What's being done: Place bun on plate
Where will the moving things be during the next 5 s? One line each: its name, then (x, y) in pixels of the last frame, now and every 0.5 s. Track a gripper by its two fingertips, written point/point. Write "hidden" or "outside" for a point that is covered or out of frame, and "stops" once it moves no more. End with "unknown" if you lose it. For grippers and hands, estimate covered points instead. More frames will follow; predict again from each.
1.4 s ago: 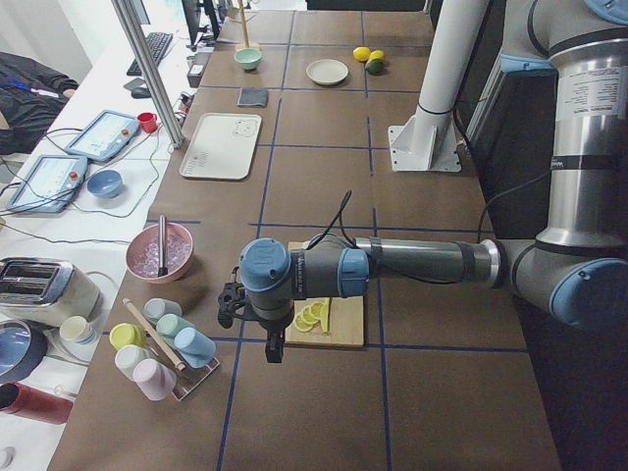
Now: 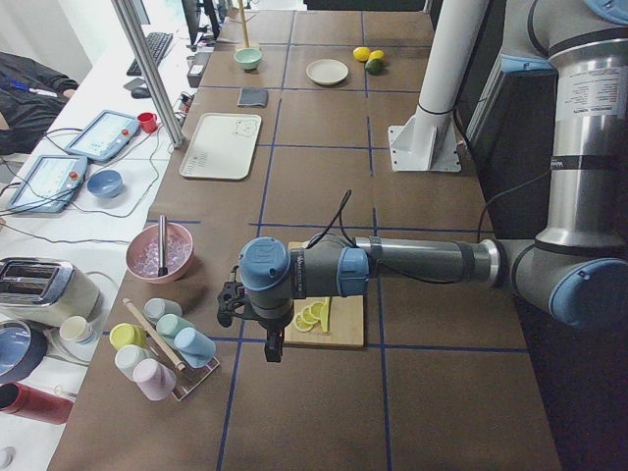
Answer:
round cream plate: (327, 72) (327, 72) (327, 72) (327, 72) (327, 72) (327, 72) (327, 72) (326, 72) (325, 73) (315, 89) (312, 109)
robot's right gripper: (308, 5)/outside (309, 17)/(312, 9) (316, 39)/(318, 32) (322, 57)/(324, 49) (325, 63)/(327, 54) (327, 65)/(329, 56) (328, 66)/(330, 59) (329, 65)/(329, 63) (329, 60)/(329, 59) (319, 67)/(319, 66) (319, 103)/(319, 103)

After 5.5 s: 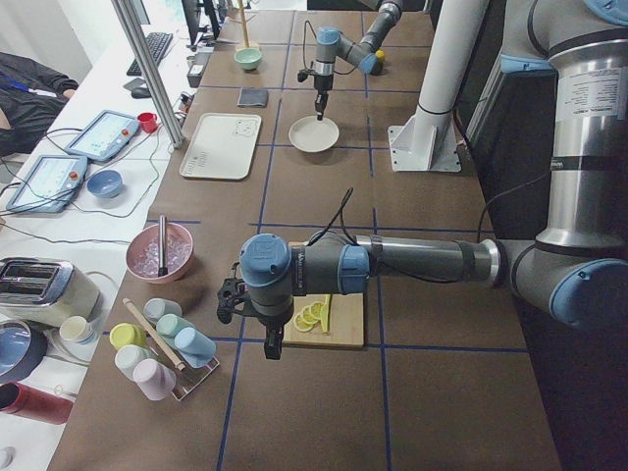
small white bun: (311, 249) (311, 249) (311, 249) (311, 249) (311, 249) (311, 249) (311, 249) (311, 249) (311, 249) (311, 249) (310, 226)
robot's left gripper: (277, 351)/(282, 314) (277, 351)/(282, 314) (273, 346)/(280, 308) (274, 286)/(280, 254) (297, 251)/(300, 224) (306, 253)/(308, 229) (311, 261)/(314, 238) (311, 261)/(314, 240) (312, 258)/(314, 243) (313, 255)/(314, 247) (312, 248)/(313, 242)
robot's right gripper: (322, 122)/(322, 121) (324, 127)/(325, 126) (319, 124)/(323, 119) (310, 100)/(315, 91) (301, 71)/(303, 61) (299, 48)/(298, 38) (301, 40)/(299, 30) stops

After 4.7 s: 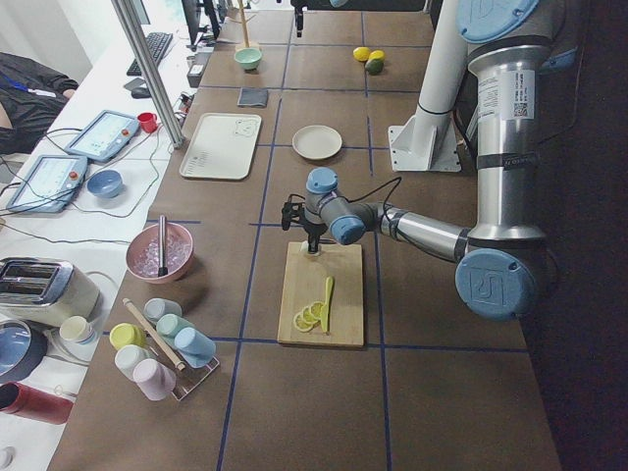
small white bun: (311, 248) (309, 209) (308, 170) (311, 146) (320, 137) (321, 138) (321, 142) (321, 142) (321, 142) hidden hidden
robot's left gripper: (312, 254)/(313, 247) (308, 236)/(309, 230) (300, 178)/(299, 173) (317, 143)/(316, 139) (323, 140)/(322, 135) (323, 143)/(322, 139) (323, 147)/(322, 138) (317, 143)/(314, 127) (305, 149)/(304, 132) (280, 176)/(286, 158) (260, 228)/(269, 204)
robot's right gripper: (301, 39)/(300, 29) (302, 39)/(301, 29) (303, 37)/(302, 28) (304, 36)/(303, 27) (304, 35)/(303, 25) (306, 26)/(305, 17) (306, 16)/(305, 8) (307, 11)/(306, 4) (311, 9)/(309, 3) stops

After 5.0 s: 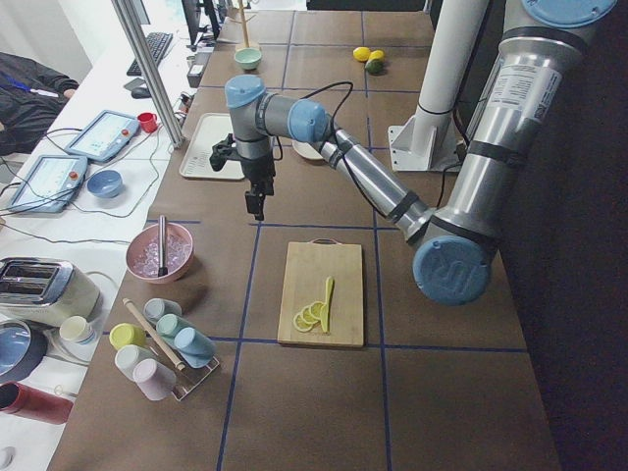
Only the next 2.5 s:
robot's left gripper: (260, 227)/(270, 203) (256, 313)/(266, 279) (263, 365)/(272, 327) (265, 365)/(269, 326) stops

